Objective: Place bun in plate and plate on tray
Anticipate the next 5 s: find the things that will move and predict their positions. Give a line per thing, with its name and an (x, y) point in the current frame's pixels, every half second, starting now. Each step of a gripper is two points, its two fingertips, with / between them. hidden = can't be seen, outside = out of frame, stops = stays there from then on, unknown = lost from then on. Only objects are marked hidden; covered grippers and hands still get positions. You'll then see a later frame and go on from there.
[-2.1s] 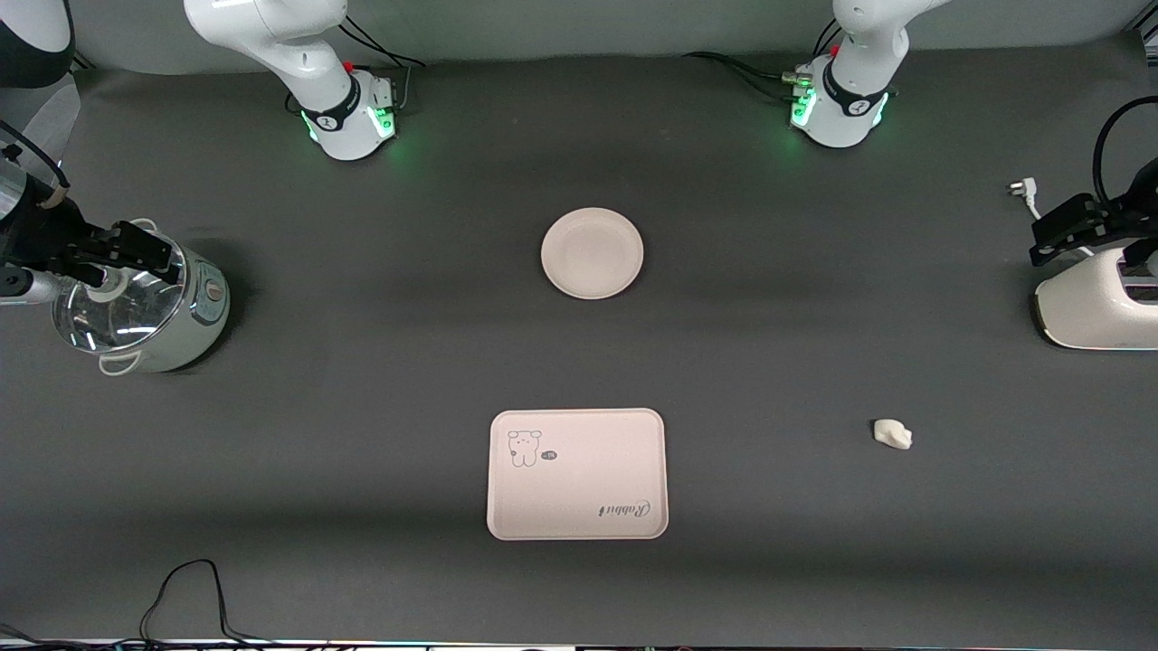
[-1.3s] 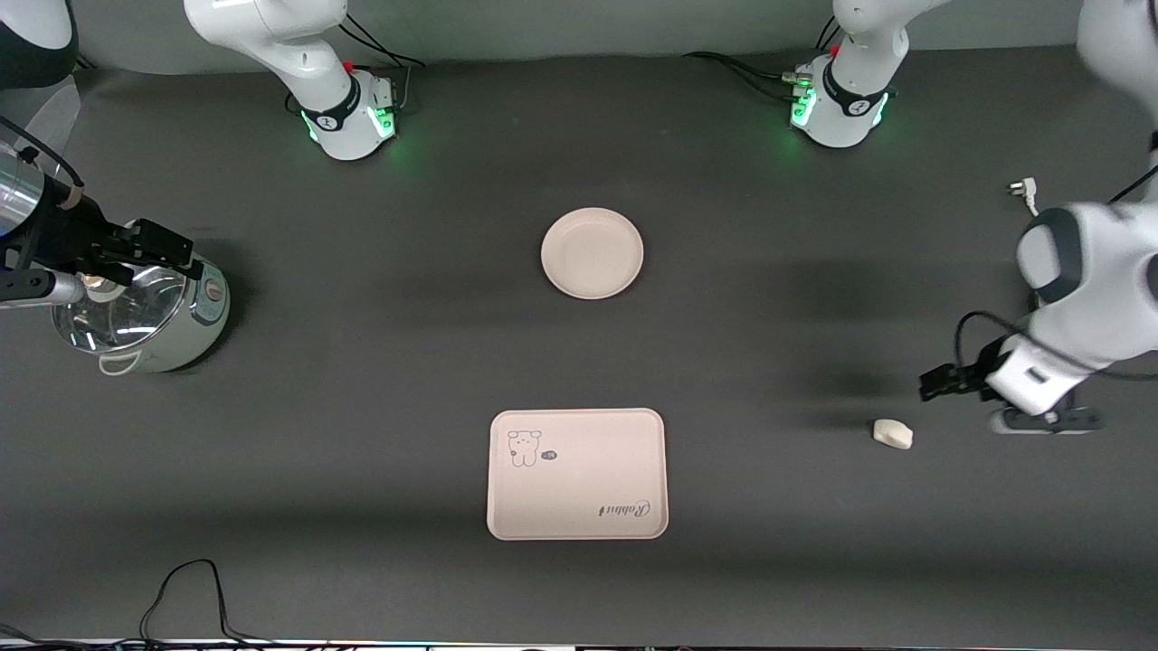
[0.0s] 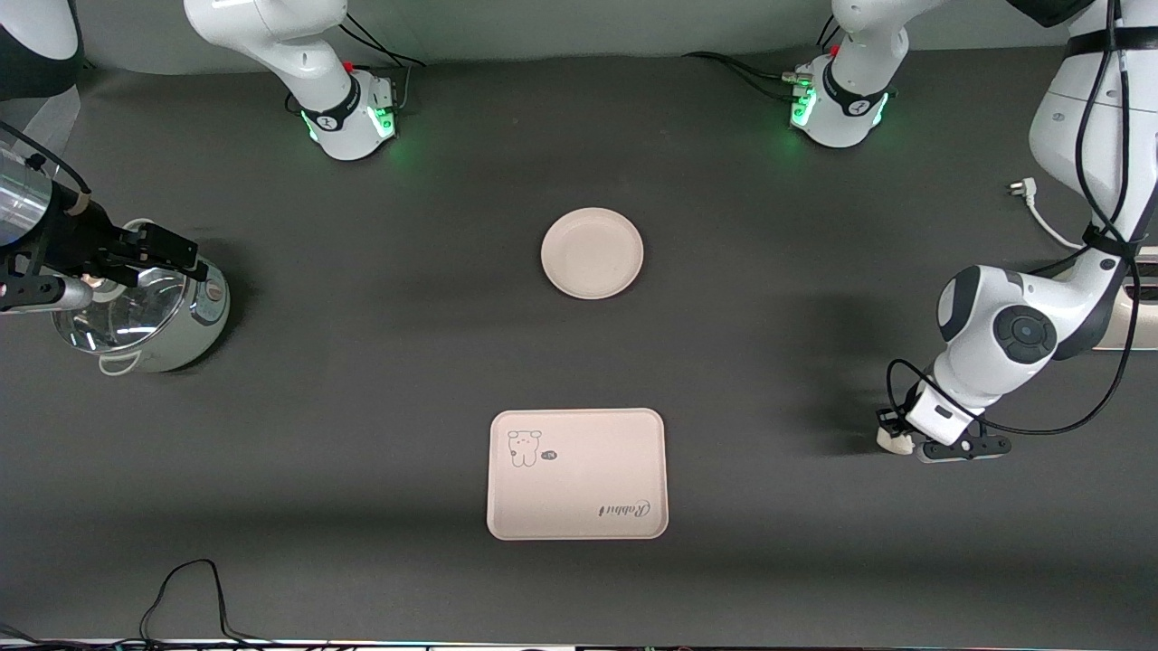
small white bun: (896, 439) (782, 351) hidden hidden hidden (595, 255) stops
robot's left gripper: (894, 434)/(898, 433) (792, 353)/(796, 351) (624, 257)/(627, 255) (588, 251)/(596, 246) (582, 259)/(619, 235) (683, 293)/(737, 269) (946, 347)/(1013, 323) (1060, 313)/(1141, 296) (1069, 323)/(1153, 311) (1058, 271)/(1148, 263) (1029, 234)/(1111, 229)
robot's right gripper: (141, 282)/(205, 276) (143, 280)/(206, 275) (161, 277)/(222, 272) (223, 289)/(279, 282) (282, 303)/(334, 295) (362, 292)/(413, 288) (417, 265)/(465, 263) (475, 246)/(520, 247) (502, 245)/(546, 249) (528, 238)/(567, 240) (542, 244)/(559, 245)

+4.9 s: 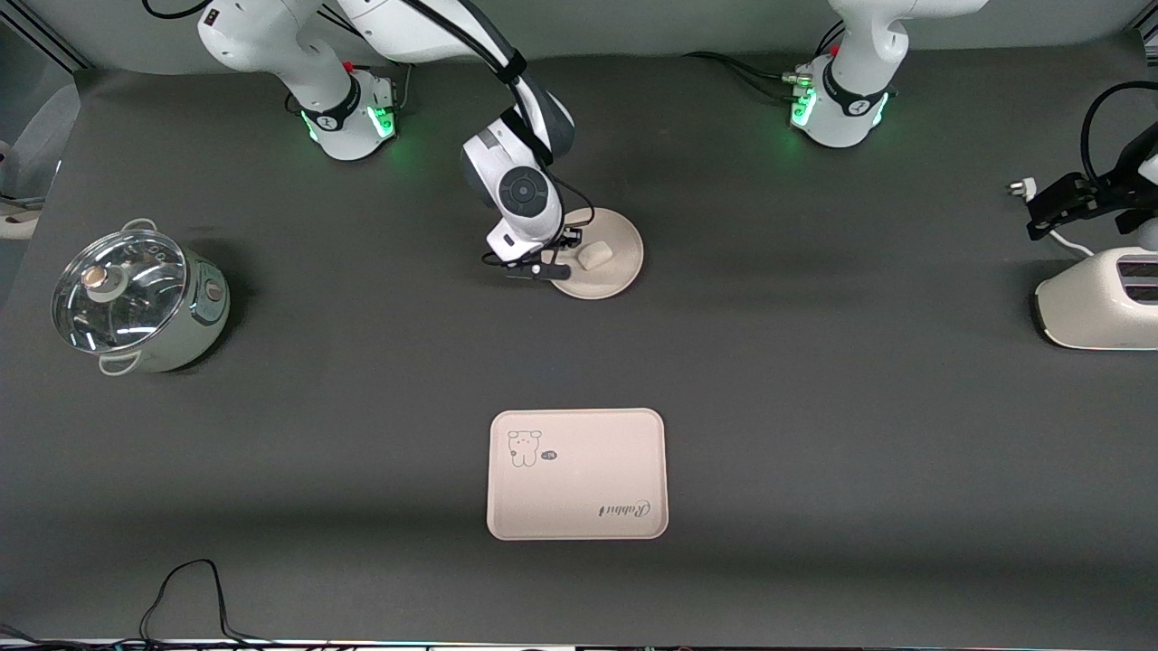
small white bun: (595, 255) (599, 253) (587, 257) (563, 265) (551, 302) (558, 364) (564, 426) (574, 465) (588, 475) (599, 483) (599, 483)
round beige plate: (592, 253) (595, 251) (583, 255) (559, 262) (544, 297) (544, 356) (543, 415) (550, 452) (565, 461) (577, 468) (577, 468)
robot's left gripper: (1034, 233)/(1117, 227) (1021, 235)/(1101, 231) (1024, 240)/(1105, 237) (1024, 243)/(1106, 240) (1025, 256)/(1106, 253) (1032, 265)/(1114, 262) (1029, 281)/(1110, 278) (1024, 288)/(1104, 285) (1041, 295)/(1122, 291) stops
robot's right gripper: (538, 243)/(562, 245) (547, 246)/(555, 247) (536, 249)/(540, 249) (511, 255)/(513, 255) (482, 267)/(484, 267) (466, 318)/(469, 319) (498, 408)/(500, 409) (503, 424)/(505, 425) (533, 432)/(535, 433) (517, 439)/(533, 448) (423, 448)/(473, 463)

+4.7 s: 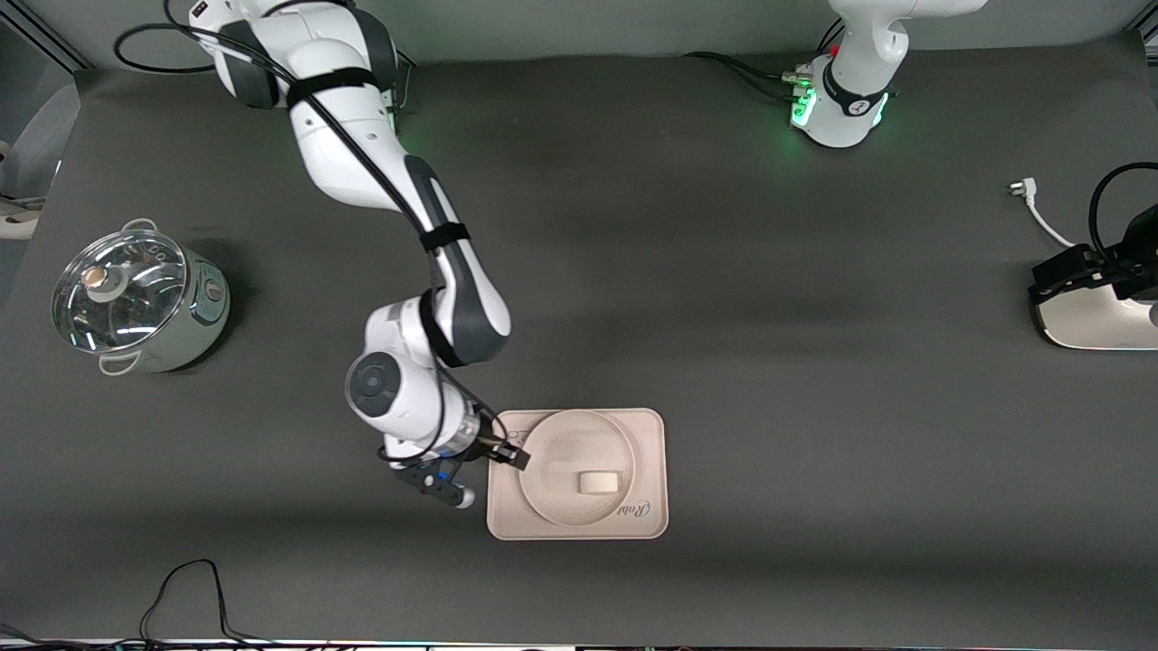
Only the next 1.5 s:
robot's right gripper: (489, 449)/(522, 463) (350, 430)/(406, 439) (219, 358)/(285, 361) (141, 280)/(208, 276)

